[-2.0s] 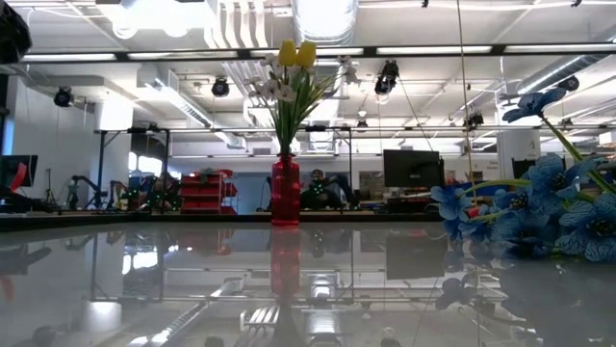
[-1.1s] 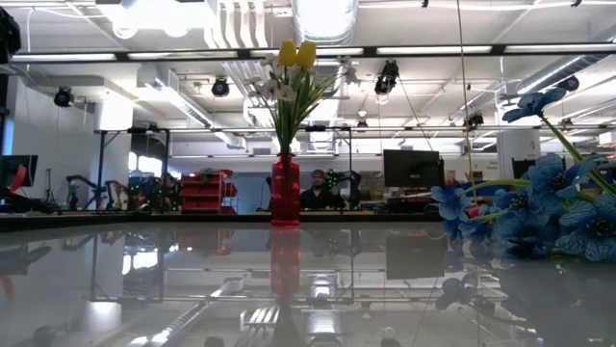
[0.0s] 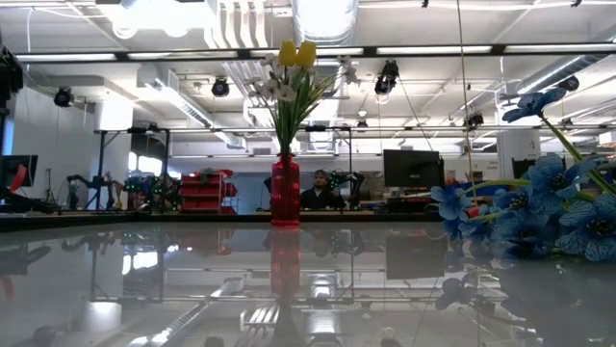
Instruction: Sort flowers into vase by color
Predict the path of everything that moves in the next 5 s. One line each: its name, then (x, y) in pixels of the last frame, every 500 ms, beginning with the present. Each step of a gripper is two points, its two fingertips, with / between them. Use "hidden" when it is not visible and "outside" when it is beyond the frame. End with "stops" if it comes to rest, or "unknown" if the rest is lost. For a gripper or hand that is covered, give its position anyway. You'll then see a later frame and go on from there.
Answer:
large blue flower bunch: (541, 204) (541, 204) (510, 192) (479, 180) (403, 88) (318, 29) (283, 32) (283, 32) (310, 15) (294, 19) (258, 10)
robot's left gripper: outside outside outside (62, 8)/outside outside outside outside outside outside outside outside
robot's right gripper: outside outside outside outside (384, 67)/(384, 68) outside outside outside outside outside outside

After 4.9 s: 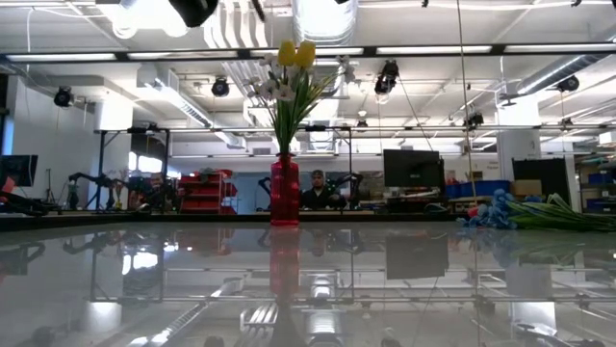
small blue flower bunch with green leaves: (539, 214) (539, 214) (539, 214) (539, 214) (539, 214) (539, 214) (539, 214) (539, 214) (539, 214) (539, 214) (525, 214)
robot's left gripper: outside outside outside outside outside outside outside outside outside (111, 8)/outside (195, 6)/outside
robot's right gripper: outside outside outside outside outside outside outside/(353, 9) (379, 45)/(405, 59) (484, 165)/(508, 156) (531, 205)/(552, 197) (523, 224)/(530, 222)

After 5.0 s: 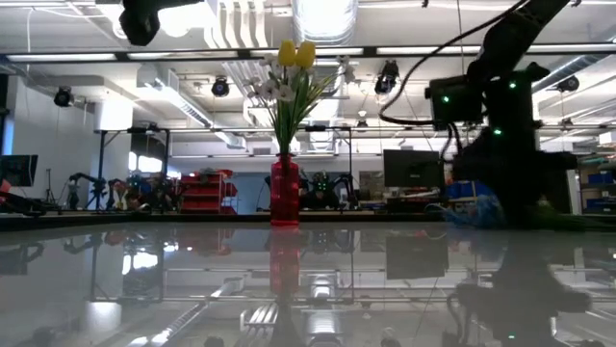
small blue flower bunch with green leaves: (524, 214) (431, 112) (338, 36) (318, 28) (314, 35) hidden hidden hidden hidden hidden hidden
robot's left gripper: (196, 1)/outside outside outside outside outside outside outside outside outside outside outside
robot's right gripper: (516, 221)/(522, 220) (399, 111)/(399, 111) outside outside outside outside outside outside outside (427, 68)/(450, 78) (513, 159)/(536, 157)

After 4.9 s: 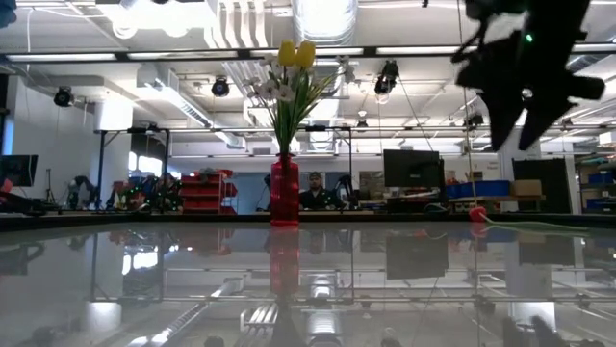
pink tulip: (520, 223) (520, 223) (502, 209) (484, 195) (464, 137) (440, 49) (436, 10) (443, 12) hidden hidden hidden
robot's left gripper: outside (281, 42)/(289, 21) (282, 50)/(292, 28) (297, 38)/(303, 12) (323, 42)/(333, 8) (379, 17)/outside outside outside outside outside outside
robot's right gripper: (495, 146)/(519, 145) (528, 204)/(553, 203) (526, 224)/(539, 223) (528, 223)/(528, 223) (480, 114)/(480, 114) (443, 32)/(443, 33) (432, 11)/(432, 13) outside outside outside outside/(407, 8)

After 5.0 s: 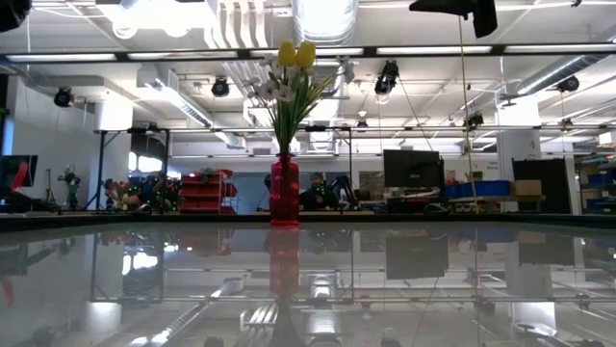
robot's left gripper: outside outside outside outside outside outside outside outside outside outside (152, 13)/(152, 13)
robot's right gripper: outside/(407, 8) outside/(406, 13) outside/(406, 15) outside/(406, 16) outside/(407, 18) outside/(408, 24) outside/(408, 23) outside/(403, 20) outside/(404, 0) outside (408, 2)/(408, 2)

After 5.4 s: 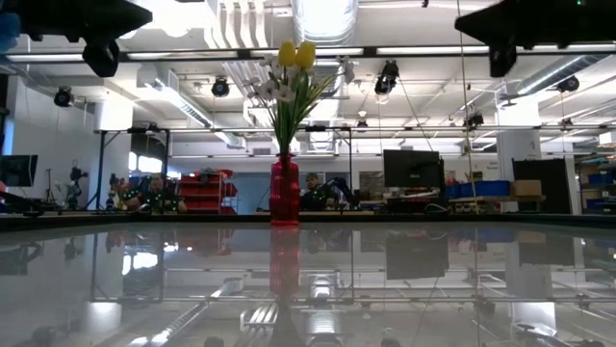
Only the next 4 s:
robot's left gripper: (153, 18)/(153, 18) (168, 54)/(168, 54) (161, 75)/(161, 75) (146, 77)/(146, 77) (146, 84)/(146, 84) (148, 88)/(148, 88) (149, 94)/(149, 94) (150, 101)/(150, 101) (150, 107)/(150, 107)
robot's right gripper: (450, 25)/(450, 25) (473, 42)/(473, 42) (473, 106)/(473, 106) (474, 108)/(474, 108) (474, 121)/(474, 121) stops

